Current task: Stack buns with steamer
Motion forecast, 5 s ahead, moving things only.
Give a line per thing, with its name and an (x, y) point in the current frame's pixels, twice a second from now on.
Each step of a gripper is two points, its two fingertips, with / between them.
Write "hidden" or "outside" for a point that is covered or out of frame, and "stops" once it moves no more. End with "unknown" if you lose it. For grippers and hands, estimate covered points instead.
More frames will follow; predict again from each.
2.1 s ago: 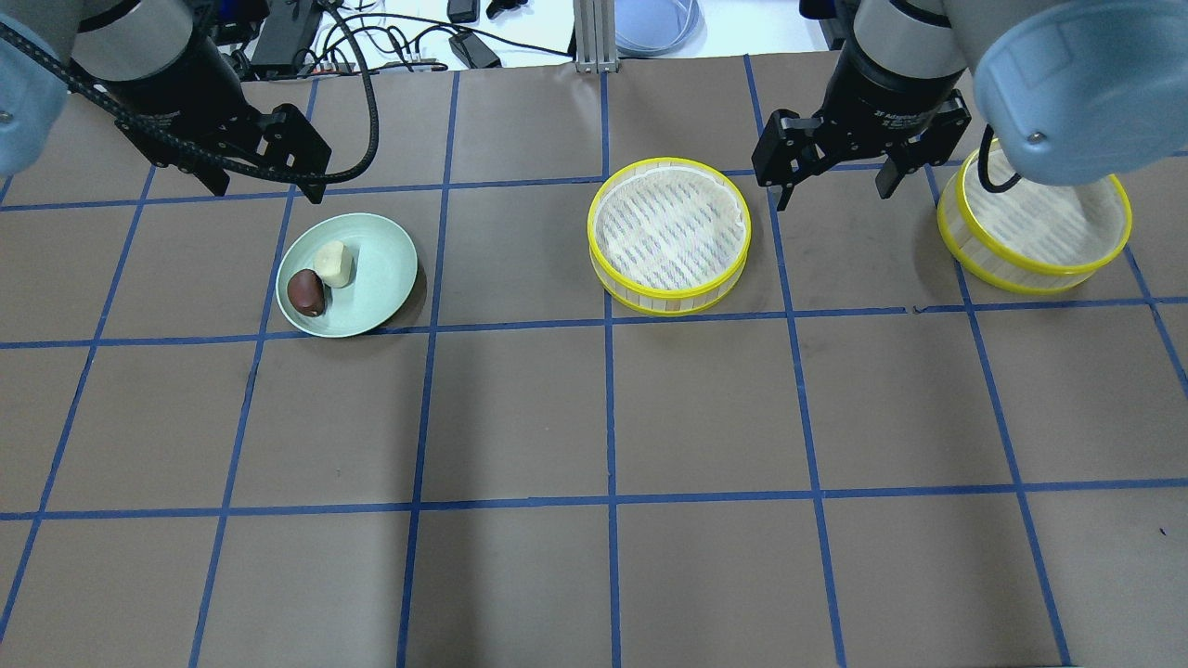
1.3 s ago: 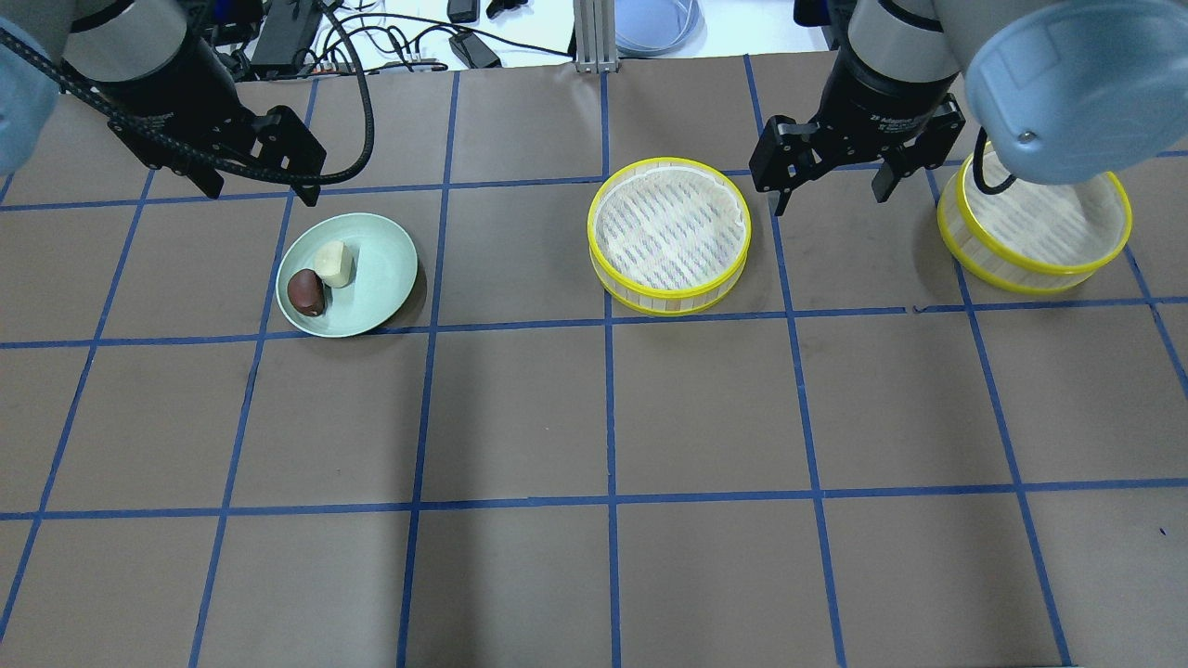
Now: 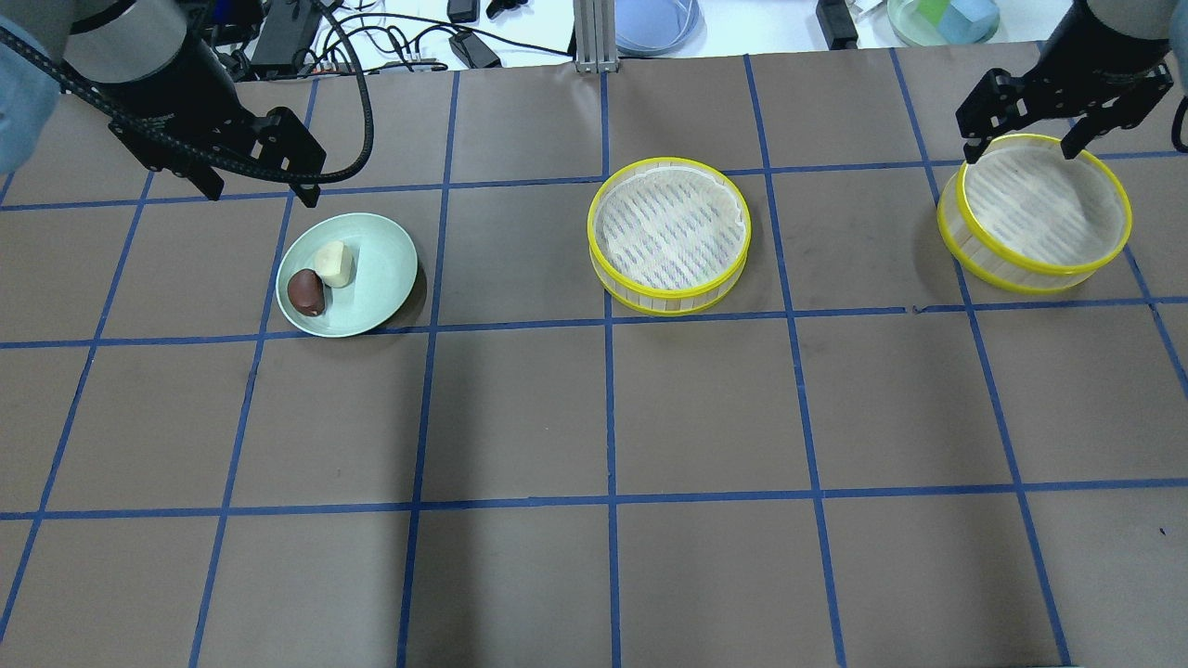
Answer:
white bun: (334, 263) (334, 263) (334, 263) (334, 263) (334, 263) (334, 263) (334, 263) (331, 258) (345, 222) (420, 165) (549, 148)
yellow-rimmed steamer tray: (1034, 213) (1034, 213) (1034, 213) (1034, 213) (1034, 213) (1034, 213) (1034, 213) (1035, 213) (1041, 214) (1053, 209) (1069, 191)
robot's left gripper: (229, 196)/(314, 197) (228, 197)/(313, 198) (230, 198)/(314, 198) (243, 207)/(317, 210) (257, 218)/(324, 222) (287, 232)/(346, 234) (318, 230)/(371, 228) (336, 224)/(358, 223) (336, 191)/(340, 191) (408, 124)/(411, 123) (546, 89)/(548, 87)
robot's right gripper: (972, 156)/(1062, 152) (1015, 146)/(1102, 144) (1052, 148)/(1137, 148) (1075, 154)/(1155, 149) (1091, 178)/(1160, 168) (1108, 202)/(1172, 191) (1103, 202)/(1158, 193) (1105, 206)/(1135, 201) (1112, 205)/(1120, 204) (1126, 193)/(1133, 192) (1149, 171)/(1156, 170)

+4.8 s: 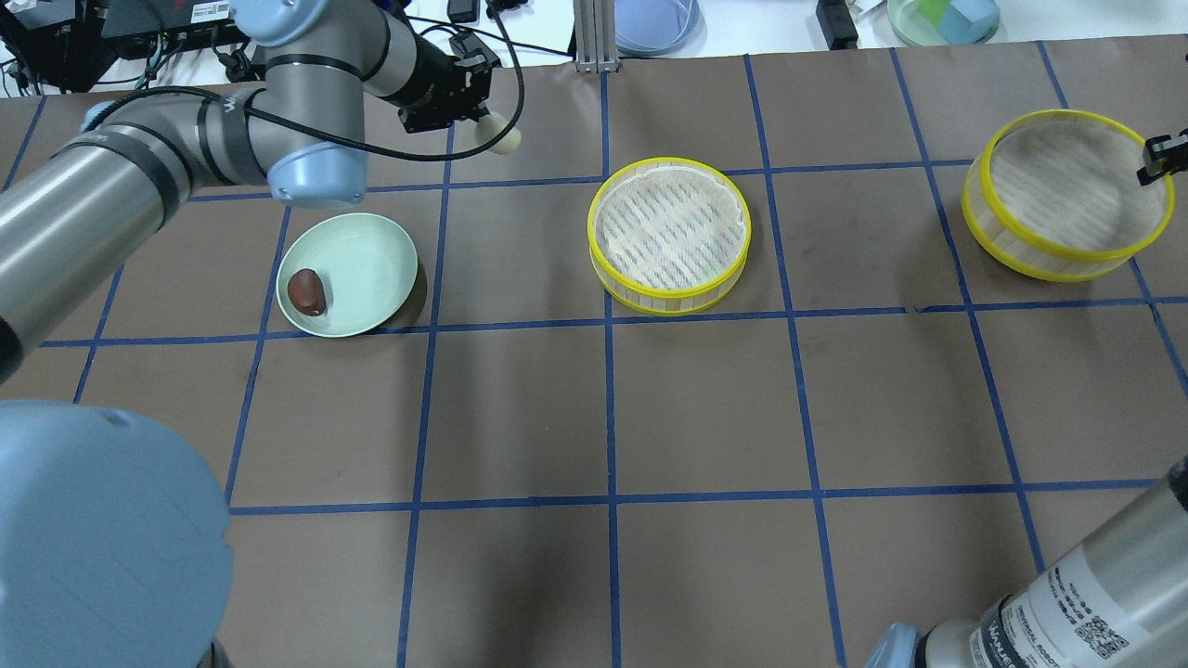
white bun: (498, 134) (616, 167) (667, 187) (682, 191) hidden hidden hidden hidden hidden hidden hidden
brown bun: (306, 291) (306, 291) (306, 291) (306, 291) (306, 291) (306, 291) (306, 291) (306, 291) (308, 291) (305, 276) (296, 249)
yellow-rimmed steamer tray: (1067, 195) (1072, 185) (1057, 175) (999, 159) (895, 154) (770, 156) (708, 180) (680, 195) (678, 196) (674, 198) (669, 202)
robot's left gripper: (483, 91)/(485, 89) (613, 112)/(615, 109) (646, 154)/(663, 139) (597, 140)/(646, 94) (456, 120)/(511, 78) (288, 162)/(356, 143) (272, 232)/(336, 223) (295, 264)/(354, 257) (318, 271)/(346, 268) (321, 259)/(330, 257) (305, 227)/(313, 226)
robot's right gripper: (1143, 178)/(1149, 177) (1150, 168)/(1157, 167) (1137, 156)/(1144, 155) (1096, 145)/(1104, 144) (989, 137)/(996, 137) (853, 155)/(860, 156) (774, 190)/(781, 191) (762, 204)/(769, 205) (758, 199)/(765, 200) (754, 204)/(761, 205) (746, 208)/(753, 209)

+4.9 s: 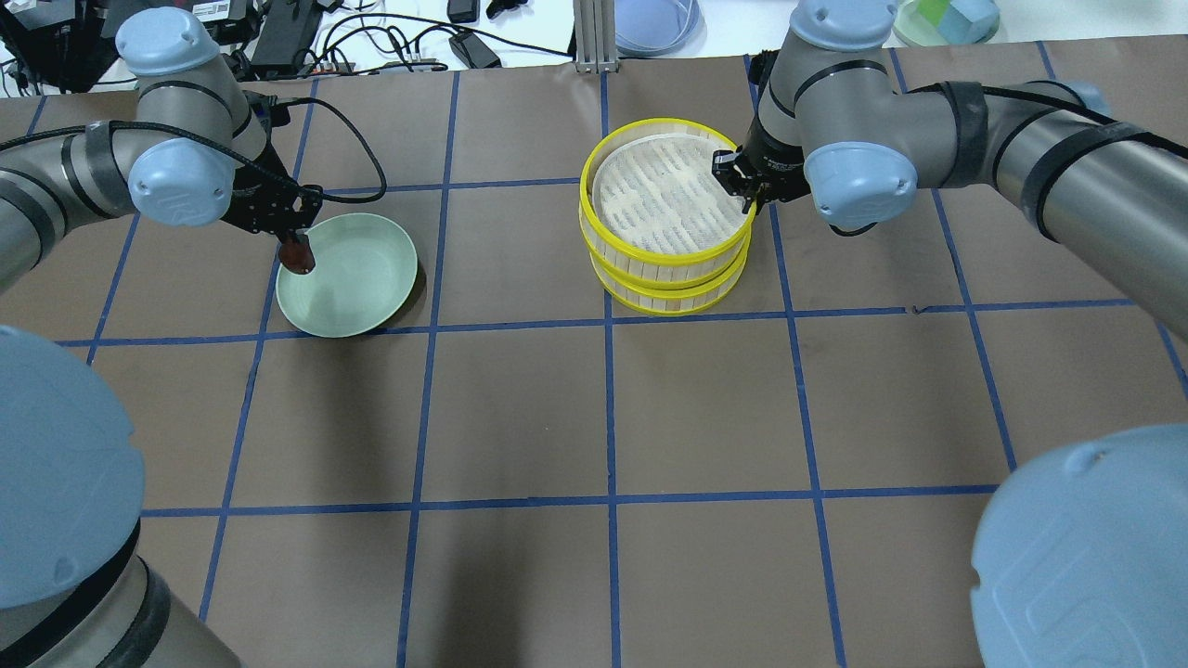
brown bun: (295, 250) (298, 241) (301, 234) (300, 229) (304, 220) (311, 207) (381, 168) (484, 129) (594, 135) (646, 152) (660, 161)
robot's left gripper: (307, 231)/(315, 229) (307, 220)/(313, 218) (310, 214)/(315, 212) (307, 209)/(313, 208) (305, 210)/(310, 209) (310, 188)/(315, 186) (356, 149)/(362, 145) (466, 95)/(469, 89) (592, 89)/(595, 83) (645, 125)/(651, 112) (648, 134)/(679, 66)
robot's right gripper: (747, 208)/(753, 209) (750, 206)/(757, 207) (752, 208)/(759, 209) (753, 210)/(759, 211) (742, 209)/(768, 212) (726, 185)/(795, 195) (762, 181)/(850, 191) (806, 206)/(914, 218) (822, 176)/(934, 184) (813, 163)/(921, 170) (807, 165)/(913, 172)

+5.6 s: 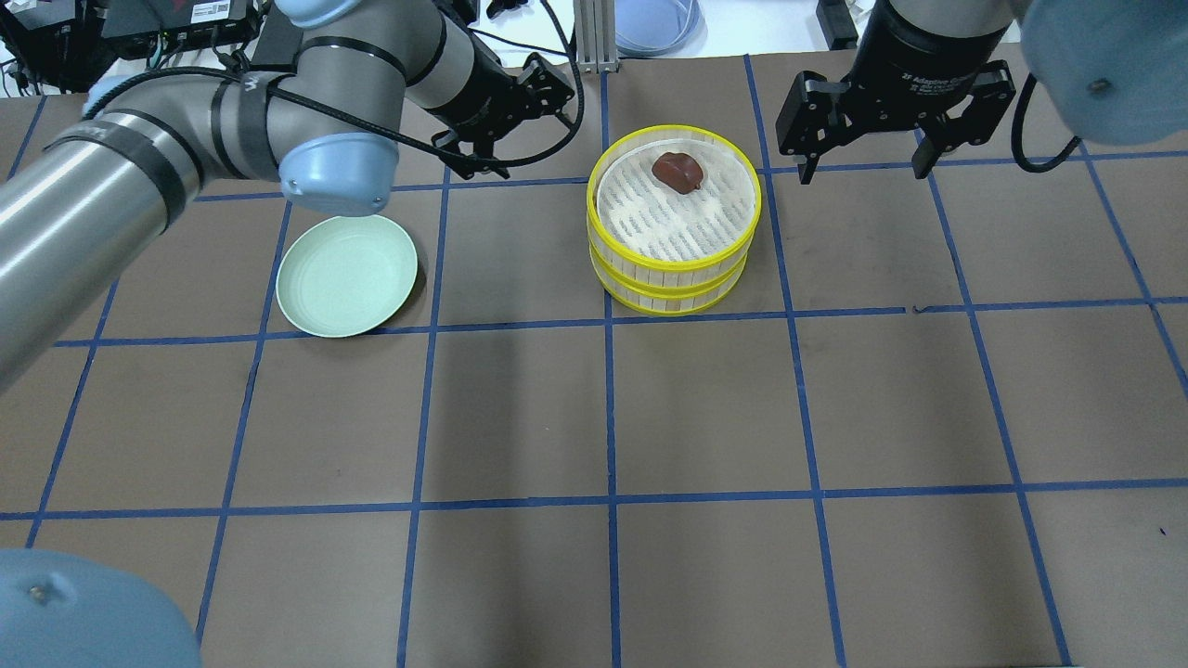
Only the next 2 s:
robot's left gripper: (508, 147)/(563, 97) (310, 179)/(385, 159) (189, 219)/(274, 205) (205, 200)/(288, 182) (233, 195)/(320, 183)

